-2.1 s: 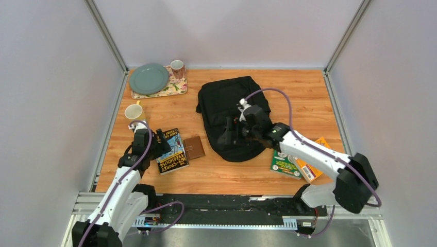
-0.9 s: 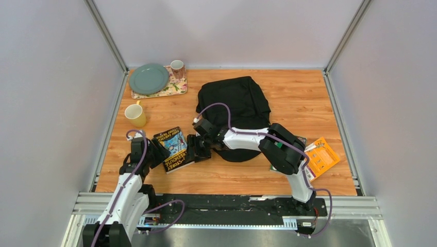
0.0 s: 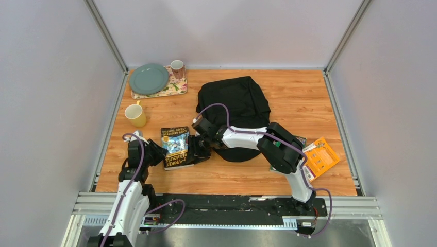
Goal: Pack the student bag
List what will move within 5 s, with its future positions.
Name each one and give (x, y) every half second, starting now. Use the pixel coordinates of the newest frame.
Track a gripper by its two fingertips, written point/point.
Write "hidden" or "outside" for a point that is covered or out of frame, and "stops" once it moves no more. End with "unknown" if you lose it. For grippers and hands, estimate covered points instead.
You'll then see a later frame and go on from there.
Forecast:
black and blue Treehouse book: (177, 148) (178, 148) (178, 143) (183, 133) (192, 126) (197, 125) (201, 127) (201, 137) (201, 137) (196, 126) (199, 122)
left gripper: (163, 147)/(167, 153) (165, 149)/(167, 152) (166, 144)/(167, 147) (172, 133)/(172, 136) (180, 128)/(179, 131) (184, 130)/(183, 132) (188, 126)/(187, 129) (193, 126)/(192, 129) (193, 125)/(192, 128) (186, 118)/(184, 122) (189, 116)/(187, 120)
right gripper: (189, 139)/(189, 162) (188, 139)/(188, 162) (188, 134)/(184, 156) (195, 126)/(187, 145) (202, 124)/(194, 139) (205, 127)/(197, 136) (208, 131)/(200, 139) (210, 140)/(203, 149) (216, 139)/(209, 147) (234, 131)/(225, 139) (225, 130)/(216, 135)

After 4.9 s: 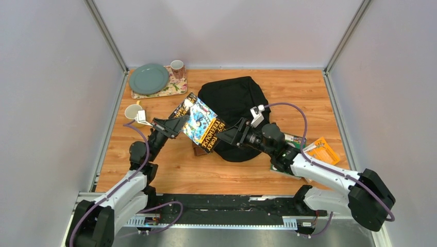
black and blue Treehouse book: (199, 122) (201, 124) (206, 125) (243, 124) (275, 123) (275, 125) (275, 126) (274, 127) (274, 128) (278, 130) (281, 131)
left gripper: (189, 116)/(187, 119) (191, 118)/(189, 121) (194, 121)/(192, 124) (207, 134)/(212, 134) (221, 146)/(231, 143) (227, 150)/(238, 143) (231, 152)/(242, 142) (228, 146)/(237, 139) (226, 141)/(233, 137) (231, 147)/(241, 144) (236, 152)/(247, 150)
right gripper: (225, 130)/(216, 135) (224, 130)/(215, 135) (225, 131)/(218, 135) (255, 133)/(250, 137) (281, 135)/(278, 139) (281, 136)/(277, 140) (280, 137)/(277, 141) (280, 138)/(277, 142) (280, 139)/(277, 143) (283, 140)/(280, 144) (286, 141)/(283, 145)

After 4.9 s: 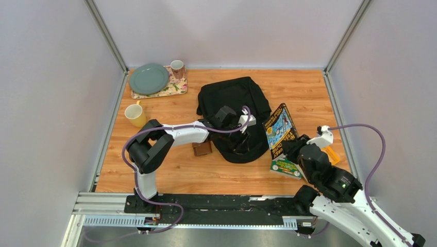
black backpack: (234, 119) (235, 119) (236, 120) (233, 115) (230, 113) stops
black and blue Treehouse book: (281, 131) (282, 132) (284, 134) (284, 134) (283, 134) (284, 133) (288, 132) stops
left gripper: (236, 151)/(247, 149) (240, 153)/(249, 150) (244, 154)/(251, 151) (244, 150)/(250, 147) (241, 145)/(246, 143) (241, 141)/(247, 139) (246, 138)/(252, 136) (251, 134)/(257, 133) stops

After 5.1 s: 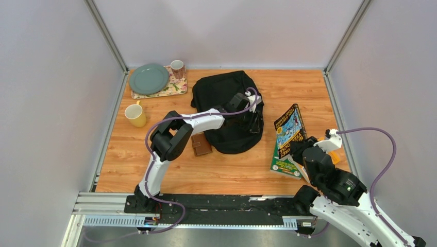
black and blue Treehouse book: (291, 132) (290, 132) (290, 132) (289, 132) (283, 133) (275, 135) (260, 139) (254, 141) stops
left gripper: (251, 132)/(259, 132) (251, 134)/(258, 134) (251, 136)/(256, 134) (252, 135)/(256, 134) (254, 123)/(257, 122) (256, 115)/(259, 114) (255, 112)/(258, 111) (252, 120)/(259, 118) (235, 142)/(243, 137) (226, 152)/(235, 146) (228, 151)/(235, 146)
right gripper: (293, 142)/(290, 146) (292, 142)/(290, 146) (292, 142)/(289, 146) (291, 142)/(288, 146) (286, 142)/(283, 146) (280, 143)/(277, 147) (266, 144)/(264, 148) (259, 143)/(257, 146) stops

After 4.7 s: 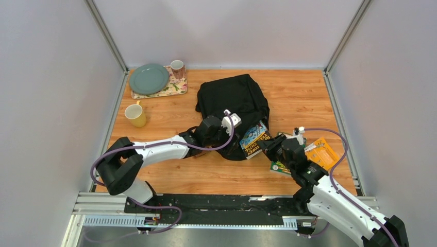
black backpack: (234, 116) (233, 115) (233, 114) (236, 114) (235, 114) (231, 114) (228, 114) (228, 115) (225, 114) stops
black and blue Treehouse book: (255, 139) (255, 140) (253, 140) (248, 137) (241, 129) hidden hidden hidden hidden (223, 118) hidden
left gripper: (227, 152)/(236, 147) (229, 150)/(235, 146) (232, 142)/(236, 140) (235, 130)/(239, 128) (234, 122)/(238, 120) (233, 121)/(237, 119) (233, 121)/(237, 119) (231, 123)/(235, 121) (229, 123)/(233, 121) (227, 125)/(231, 123) (228, 130)/(235, 127)
right gripper: (260, 141)/(258, 144) (260, 141)/(258, 145) (258, 142)/(256, 145) (254, 140)/(252, 143) (248, 133)/(246, 136) (244, 126)/(242, 130) (240, 121)/(238, 125) (240, 120)/(238, 127) (238, 117)/(235, 126) (245, 111)/(238, 123) (266, 109)/(252, 124)

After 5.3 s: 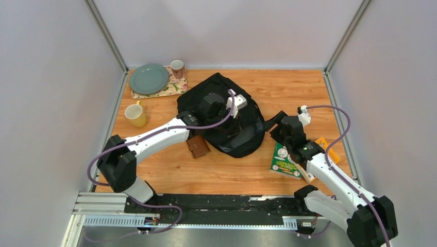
orange book: (316, 160) (316, 160) (316, 160) (315, 160) (312, 155) (310, 150) (308, 142) (286, 121) (253, 103) (238, 98) (223, 93)
left gripper: (230, 135)/(240, 131) (234, 141)/(248, 140) (259, 143)/(272, 144) (272, 144)/(285, 147) (281, 147)/(293, 151) (286, 147)/(294, 150) (286, 140)/(290, 142) (265, 126)/(268, 126) (235, 117)/(237, 115) (224, 115)/(226, 115) (213, 113)/(215, 115)
right gripper: (282, 113)/(263, 126) (300, 118)/(283, 131) (326, 135)/(316, 142) (324, 148)/(323, 160) (312, 149)/(319, 167) (307, 147)/(318, 166) (307, 140)/(318, 158) (301, 124)/(310, 142) (281, 116)/(291, 133) (258, 116)/(268, 130) (235, 115)/(245, 127)

